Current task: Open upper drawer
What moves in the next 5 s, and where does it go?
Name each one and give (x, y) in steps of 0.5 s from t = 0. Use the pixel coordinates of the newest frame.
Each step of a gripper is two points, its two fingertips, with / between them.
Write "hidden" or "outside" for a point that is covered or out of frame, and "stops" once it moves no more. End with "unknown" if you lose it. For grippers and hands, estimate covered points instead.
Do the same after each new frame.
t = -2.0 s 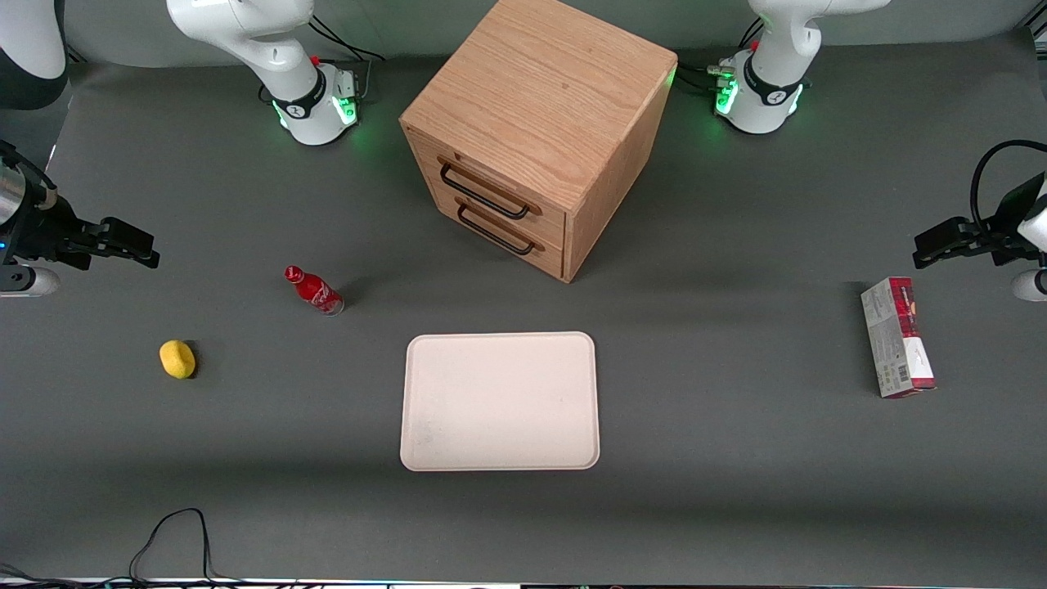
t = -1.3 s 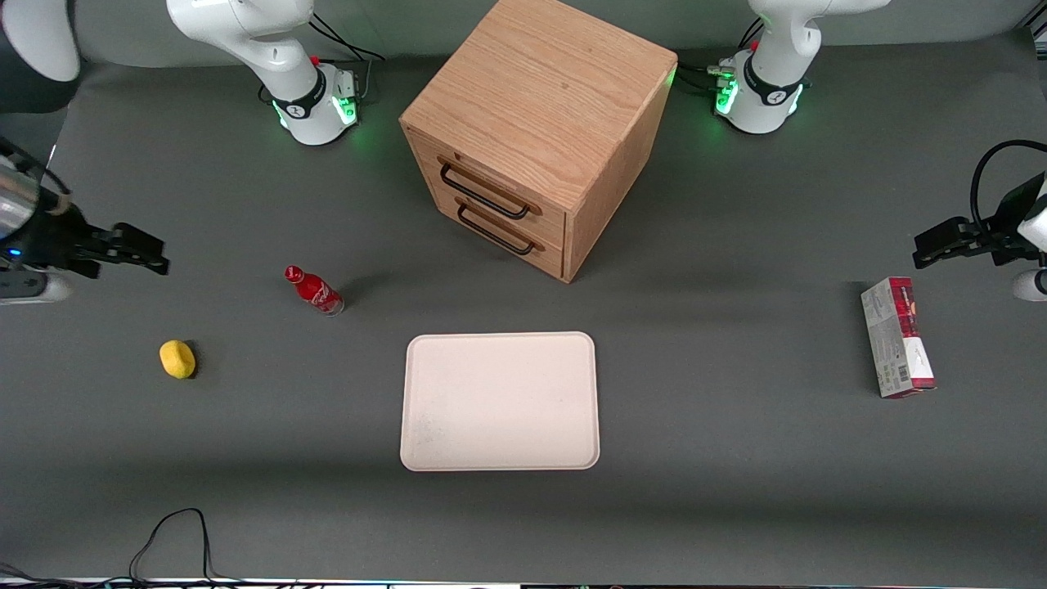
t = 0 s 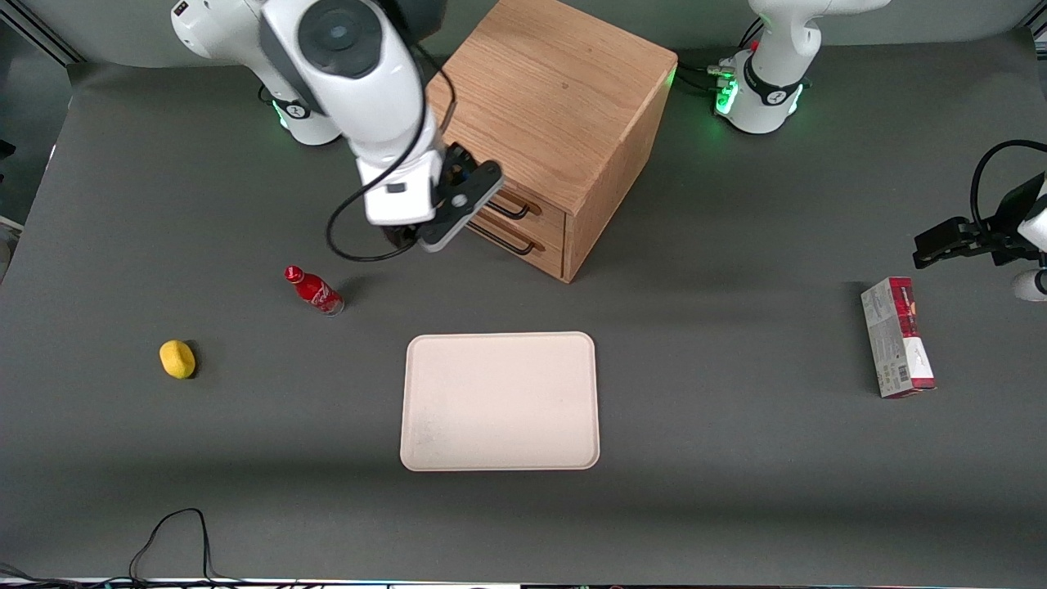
gripper: (424, 242)/(466, 199) (458, 217)/(491, 172) (439, 220)/(470, 174) (447, 216)/(474, 168) (447, 227)/(474, 181) (451, 237)/(477, 193) (454, 243)/(480, 199) (454, 243)/(479, 199) (457, 243)/(477, 198) (460, 245)/(479, 199) (463, 253)/(481, 206)

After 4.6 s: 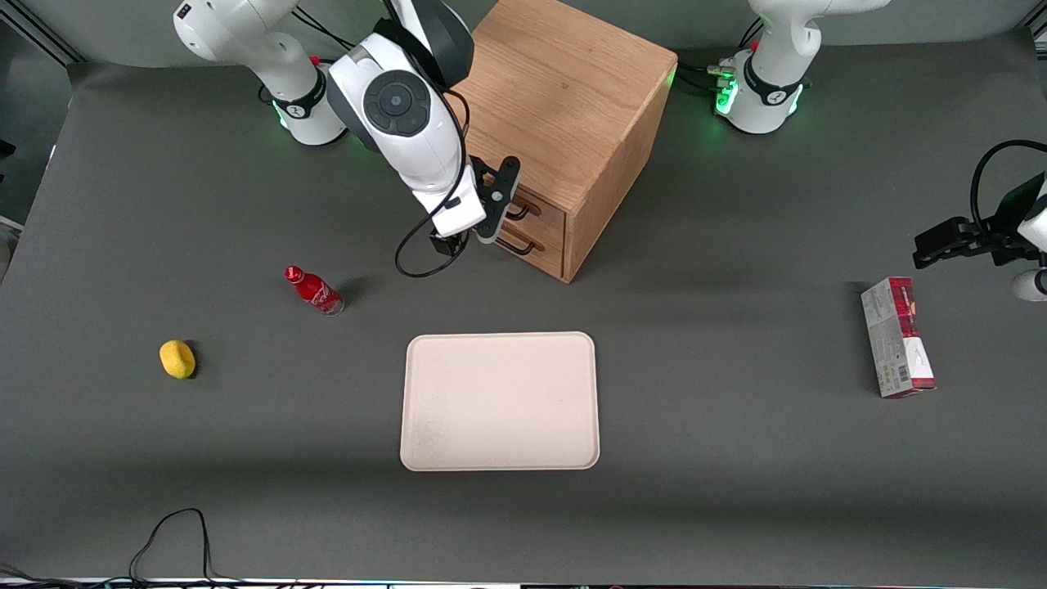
wooden upper drawer with black handle: (519, 134) (519, 134) (519, 134) (519, 134) (516, 138) (509, 148) (496, 168) (486, 184) (474, 202) (462, 219) (454, 231)
gripper: (460, 245)/(479, 199) (463, 253)/(481, 207) (464, 250)/(481, 203) (465, 247)/(481, 200) (474, 263)/(488, 217) (464, 271)/(480, 225) (440, 287)/(465, 243) (425, 310)/(452, 266) (409, 328)/(436, 283) (391, 342)/(420, 297) (376, 355)/(407, 311)

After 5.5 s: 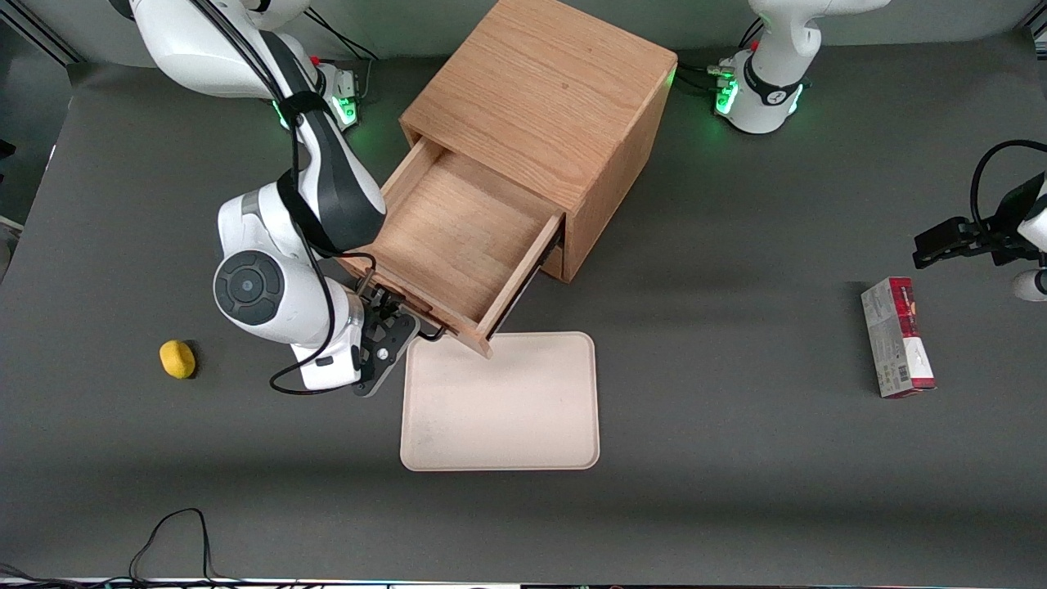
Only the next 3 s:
gripper: (366, 362)/(398, 318) (328, 357)/(368, 310) (213, 312)/(277, 280) (132, 300)/(201, 288) (100, 274)/(163, 266) (89, 269)/(154, 263) (90, 269)/(154, 264)

